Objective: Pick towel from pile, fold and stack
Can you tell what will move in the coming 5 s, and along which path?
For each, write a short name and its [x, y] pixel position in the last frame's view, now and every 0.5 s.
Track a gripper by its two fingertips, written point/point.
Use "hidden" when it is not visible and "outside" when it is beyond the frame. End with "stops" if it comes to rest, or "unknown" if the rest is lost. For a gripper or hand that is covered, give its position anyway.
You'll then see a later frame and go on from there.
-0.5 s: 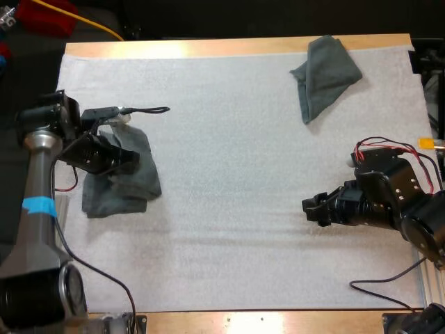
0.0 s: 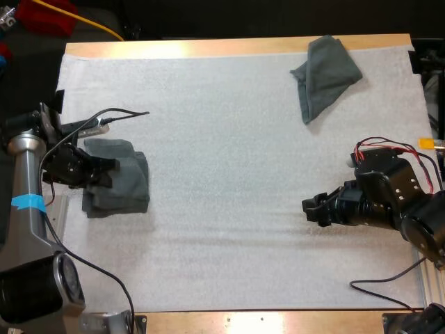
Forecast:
folded gray towel: [115, 173] [111, 175] [107, 177] [106, 178] [106, 178] [106, 178] [107, 179] stops
robot's left gripper: [101, 178]/[112, 174] [62, 188]/[89, 181] [84, 157]/[116, 149] [89, 146]/[121, 139] [101, 158]/[130, 151] [105, 165]/[133, 158] [99, 175]/[129, 168] [108, 200]/[137, 192] [100, 164]/[131, 157] [92, 162]/[125, 155] [103, 165]/[139, 164]
robot's right gripper: [305, 204]/[332, 189] [305, 204]/[332, 189] [292, 202]/[316, 184] [277, 192]/[297, 173] [277, 192]/[297, 174] [277, 192]/[297, 174] [277, 192]/[297, 174] [276, 193]/[296, 175] [276, 193]/[296, 175] [300, 174]/[326, 159] [372, 173]/[407, 163]

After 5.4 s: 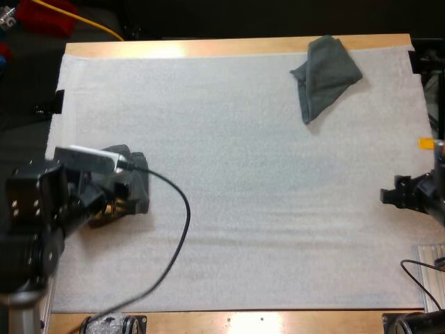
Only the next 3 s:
robot's left gripper: [94, 175]/[132, 176] [75, 208]/[117, 211] [60, 280]/[107, 287] [58, 316]/[105, 325] [76, 295]/[119, 303] [91, 255]/[131, 262] [102, 249]/[139, 255]
robot's right gripper: [401, 182]/[440, 170] [423, 212]/outside outside outside outside [418, 231]/outside [404, 239]/[443, 234]

